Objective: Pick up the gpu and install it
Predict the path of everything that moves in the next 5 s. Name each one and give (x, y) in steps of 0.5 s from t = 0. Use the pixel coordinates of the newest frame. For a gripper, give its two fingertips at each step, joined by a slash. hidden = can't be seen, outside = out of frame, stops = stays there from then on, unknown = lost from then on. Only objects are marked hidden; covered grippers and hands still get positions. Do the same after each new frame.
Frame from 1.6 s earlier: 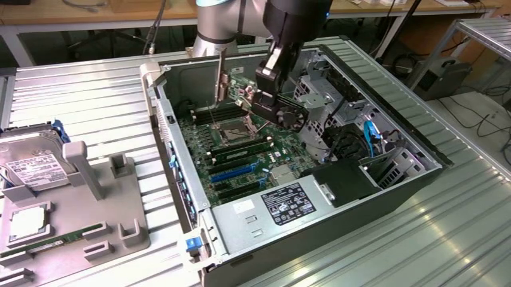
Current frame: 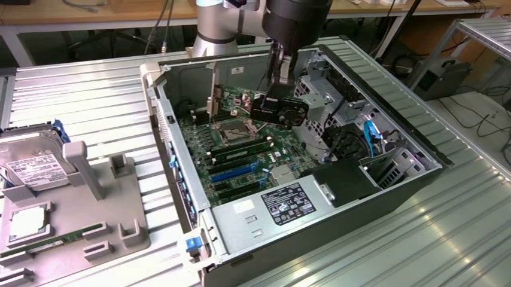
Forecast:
graphics card: (257, 106) (256, 107) (256, 109) (254, 112) (253, 116) (249, 123) (245, 131) (243, 135) (241, 139) (240, 142) (238, 145)
gripper: (269, 100)/(268, 106) (268, 101)/(268, 108) (267, 102)/(268, 109) (266, 103)/(268, 110) (264, 105)/(268, 112) (262, 112)/(265, 119) (256, 121)/(260, 129) (254, 128)/(258, 135) (253, 131)/(256, 139) (251, 134)/(254, 141) (249, 136)/(253, 143)

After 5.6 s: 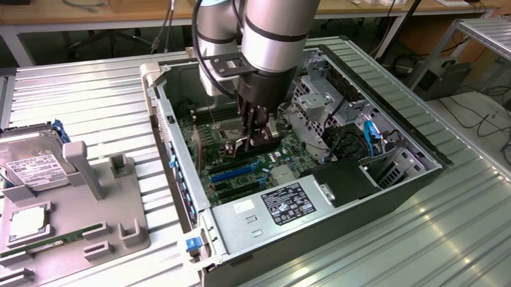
graphics card: (236, 148) (235, 150) (234, 152) (233, 154) (233, 156) (232, 157) (231, 158) (230, 160) stops
gripper: (247, 140)/(251, 147) (246, 144)/(249, 151) (244, 147)/(247, 154) (244, 147)/(247, 154) (243, 149)/(246, 156) (241, 151)/(245, 158) (240, 152)/(244, 159) (240, 153)/(243, 160) (240, 155)/(243, 162) stops

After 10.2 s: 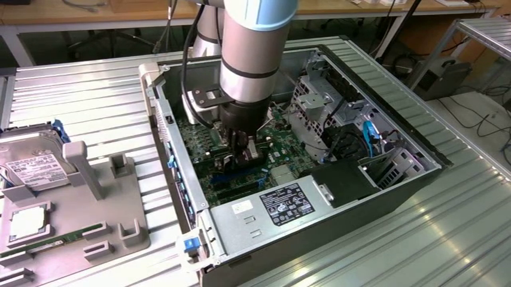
gripper: (233, 158)/(236, 164) (234, 159)/(237, 165) (234, 159)/(237, 166) (234, 160)/(237, 166) (234, 160)/(237, 167) (234, 160)/(237, 167) (234, 160)/(237, 167) (233, 157)/(238, 170) (234, 151)/(239, 164) (234, 146)/(240, 159) (236, 151)/(238, 155)

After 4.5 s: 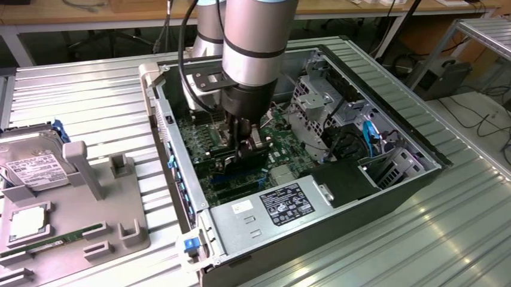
gripper: (234, 146)/(240, 159) (236, 151)/(238, 155) (237, 152)/(237, 153) (237, 152)/(237, 153) (237, 152)/(237, 153) (237, 152)/(237, 153) (232, 152)/(233, 153) (231, 153)/(231, 153) stops

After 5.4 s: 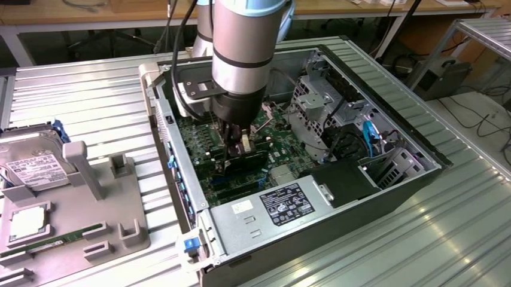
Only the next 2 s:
gripper: (230, 157)/(230, 157) (230, 154)/(230, 154) (231, 146)/(231, 146) stops

